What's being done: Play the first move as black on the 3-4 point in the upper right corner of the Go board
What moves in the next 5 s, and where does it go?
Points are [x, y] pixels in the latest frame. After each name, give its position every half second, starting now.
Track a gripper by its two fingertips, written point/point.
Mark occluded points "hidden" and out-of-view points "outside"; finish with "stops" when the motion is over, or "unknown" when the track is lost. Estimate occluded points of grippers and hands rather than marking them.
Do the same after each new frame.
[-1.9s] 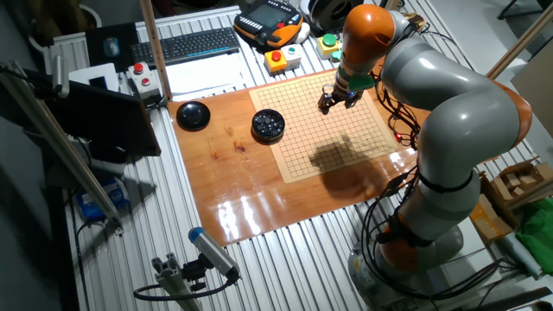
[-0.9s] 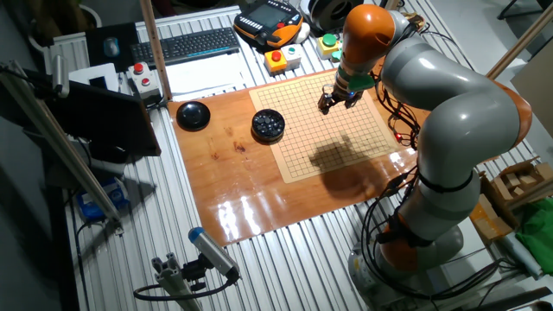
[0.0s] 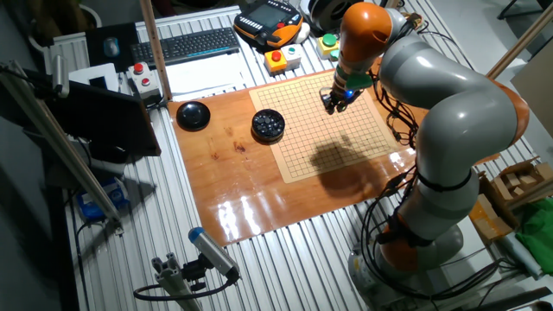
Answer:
gripper: [329, 112]/[336, 111] [330, 111]/[330, 111] [319, 112]/[319, 112] [314, 113]/[314, 113] [312, 113]/[312, 113] [305, 119]/[305, 119] [302, 122]/[302, 122] stops

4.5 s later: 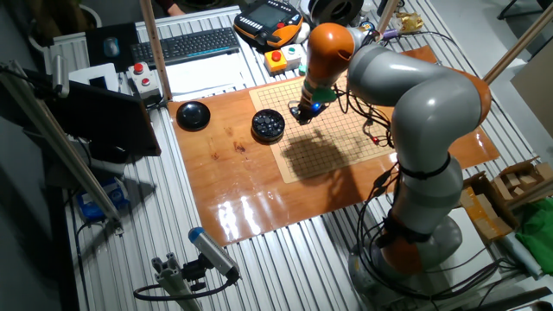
gripper: [302, 122]/[302, 122] [301, 122]/[301, 122] [291, 121]/[291, 121] [284, 122]/[284, 122] [278, 123]/[278, 123] [272, 124]/[277, 123] [270, 124]/[274, 124] stops

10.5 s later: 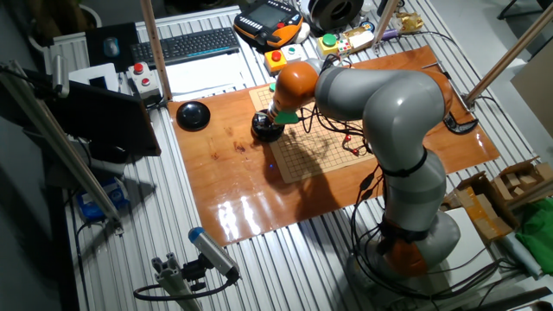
gripper: [266, 126]/[271, 126] [266, 126]/[270, 126] [267, 126]/[269, 126] [268, 126]/[270, 126] [269, 126]/[269, 126] [272, 123]/[272, 123] [276, 120]/[277, 120] [290, 113]/[290, 113] [302, 114]/[302, 114] [311, 117]/[311, 117] [313, 118]/[314, 118]

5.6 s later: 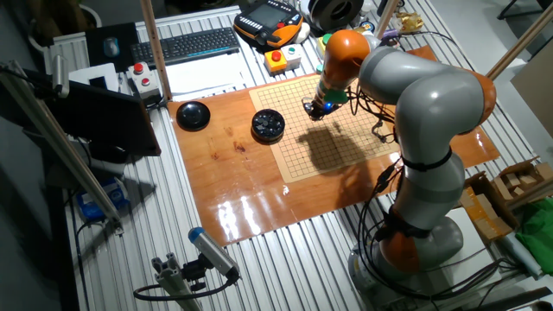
black Go stone: [314, 119] [317, 117] [324, 116] [338, 117] [348, 117] [353, 117] [353, 117] [353, 117] [358, 118] [366, 120] [370, 124]
gripper: [313, 118]/[314, 118] [313, 118]/[313, 118] [324, 114]/[324, 114] [337, 116]/[337, 116] [347, 115]/[347, 115] [351, 116]/[351, 116] [351, 116]/[351, 116] [351, 116]/[351, 116] [356, 116]/[356, 116] [365, 118]/[365, 118] [367, 122]/[367, 122]

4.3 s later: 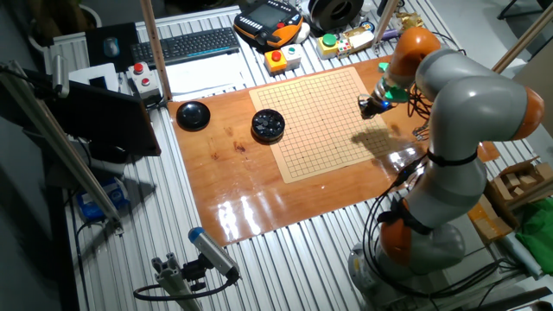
black Go stone: [365, 118] [369, 123] [371, 126] [371, 126] [371, 126] [373, 129] [374, 131] [374, 133] stops
gripper: [363, 117]/[363, 117] [366, 121]/[367, 121] [368, 124]/[368, 124] [368, 125]/[368, 125] [368, 125]/[368, 125] [370, 126]/[370, 126] [371, 130]/[372, 130] [372, 132]/[372, 132] [371, 134]/[371, 134] stops

